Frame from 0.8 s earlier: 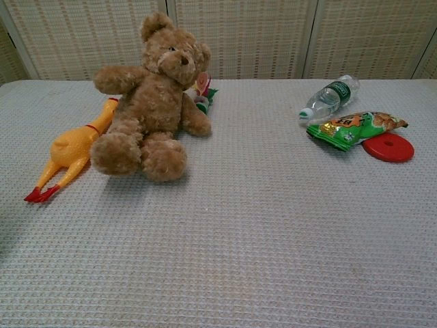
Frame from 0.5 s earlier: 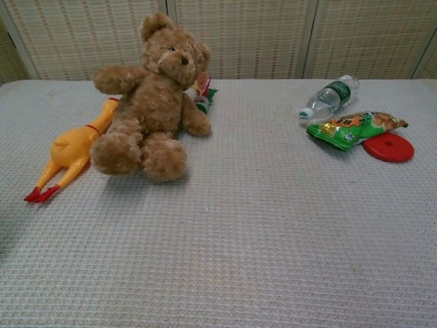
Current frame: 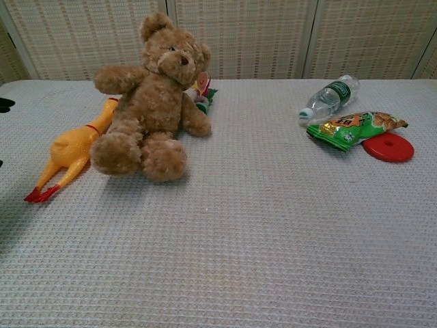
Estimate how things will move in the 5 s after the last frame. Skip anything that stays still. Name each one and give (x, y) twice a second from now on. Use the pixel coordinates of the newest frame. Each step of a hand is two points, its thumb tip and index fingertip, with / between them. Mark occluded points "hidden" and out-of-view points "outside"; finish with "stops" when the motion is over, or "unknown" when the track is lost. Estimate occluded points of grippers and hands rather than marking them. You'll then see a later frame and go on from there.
left robot hand: (1, 163)/(14, 103) (57, 128)/(56, 79) (96, 100)/(85, 58) (116, 88)/(102, 49) (119, 86)/(110, 56) (114, 85)/(112, 67) (112, 81)/(111, 67) (115, 87)/(113, 73) (117, 99)/(115, 85) (119, 103)/(118, 88) (112, 114)/(113, 78)

